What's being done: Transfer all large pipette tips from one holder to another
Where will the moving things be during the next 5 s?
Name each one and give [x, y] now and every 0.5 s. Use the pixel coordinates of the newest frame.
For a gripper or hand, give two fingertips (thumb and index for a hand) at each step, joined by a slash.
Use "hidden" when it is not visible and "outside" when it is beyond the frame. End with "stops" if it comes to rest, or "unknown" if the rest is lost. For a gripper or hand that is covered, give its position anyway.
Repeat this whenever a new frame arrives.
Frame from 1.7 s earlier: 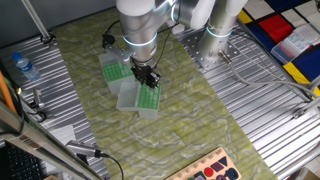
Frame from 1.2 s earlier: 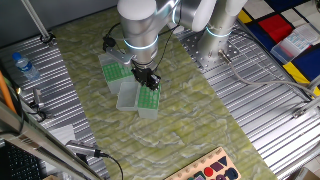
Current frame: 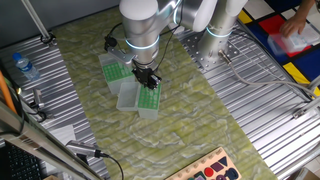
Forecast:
large clear pipette tip: [151, 95] [150, 94] [149, 93] [146, 89] [141, 82] [138, 79] [136, 74] hidden hidden hidden hidden
clear tip box with white rack: [289, 43] [300, 40] [312, 36] [317, 37] [313, 45] [294, 50] [288, 53] stops
clear tip box with pale blue rack: [302, 36] [305, 30] [308, 24] [308, 21] [307, 20] [307, 19] [308, 20] [309, 20] [310, 26] [313, 38] [314, 39]
human hand: [299, 34]/[287, 37] outside outside [317, 37]/[311, 33] [310, 38]/[303, 35] [307, 41]/[294, 39] [301, 44]/[292, 43] [305, 23]/[296, 22] [311, 13]/[301, 14] [316, 27]/[305, 30] [314, 28]/[301, 32]
gripper: [150, 89]/[146, 86] [149, 88]/[147, 87] [149, 87]/[147, 86] [145, 81]/[143, 80] [140, 75]/[138, 74] [138, 70]/[136, 69] [133, 68]/[131, 67] [130, 67]/[128, 67] [124, 69]/[122, 69] stops

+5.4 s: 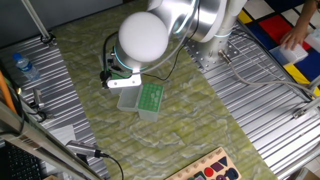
clear tip box with white rack: [289, 55] [298, 50] [298, 50] [298, 50] stops
human hand: [302, 46]/[292, 50] [315, 30]/[305, 36] [315, 30]/[306, 37] [308, 37]/[300, 41] [310, 32]/[302, 35] [313, 24]/[306, 25] [317, 17]/[309, 16] outside outside outside outside
gripper: [124, 68]/[122, 68] [123, 69]/[121, 69] [123, 69]/[121, 69] [123, 68]/[121, 69] [124, 68]/[122, 68] [124, 68]/[121, 68] [127, 67]/[118, 69] [130, 70]/[120, 70] [140, 79]/[132, 77] [153, 90]/[145, 86] [157, 94]/[153, 92]

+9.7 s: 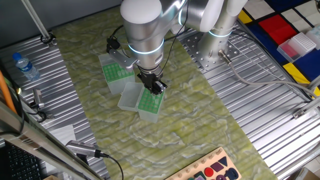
large clear pipette tip: [154, 98] [152, 95] [150, 92] [149, 88] [145, 80] [139, 75] [137, 74] [136, 74] [133, 68] [127, 60] [122, 60]
gripper: [154, 93]/[153, 92] [152, 88]/[150, 87] [148, 83]/[147, 82] [147, 80]/[145, 79] [143, 74]/[141, 73] [136, 66]/[134, 65] [136, 65]/[133, 65] [135, 65]/[133, 65] [134, 63]/[132, 62] [128, 54]/[126, 54] [121, 54]/[119, 54]

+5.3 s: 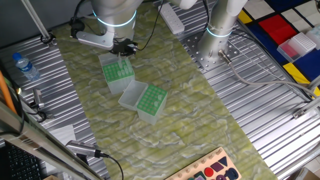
large clear pipette tip: [120, 61] [119, 62] [121, 61] [122, 61] [122, 61] [123, 61] [124, 65] stops
gripper: [121, 55]/[118, 54] [119, 56]/[117, 55] [122, 54]/[120, 54] [122, 55]/[120, 55] [123, 56]/[121, 55] [124, 56]/[122, 56] [128, 57]/[119, 55] [138, 66]/[125, 62] [148, 80]/[140, 75] [162, 91]/[155, 86] [162, 93]/[155, 88]

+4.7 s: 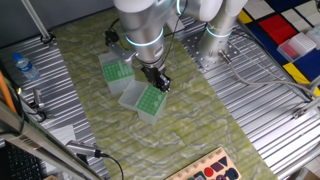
large clear pipette tip: [159, 100] [159, 100] [159, 100] [159, 100] [159, 100] [159, 99] [159, 95] [159, 89] [157, 82] [150, 74] [134, 63]
gripper: [163, 91]/[156, 85] [163, 93]/[156, 88] [164, 95]/[156, 91] [164, 97]/[157, 92] [162, 97]/[158, 94] [162, 96]/[159, 94] [161, 91]/[159, 89] [162, 83]/[161, 82] [160, 79]/[158, 78] [153, 65]/[151, 64] [134, 52]/[132, 51]

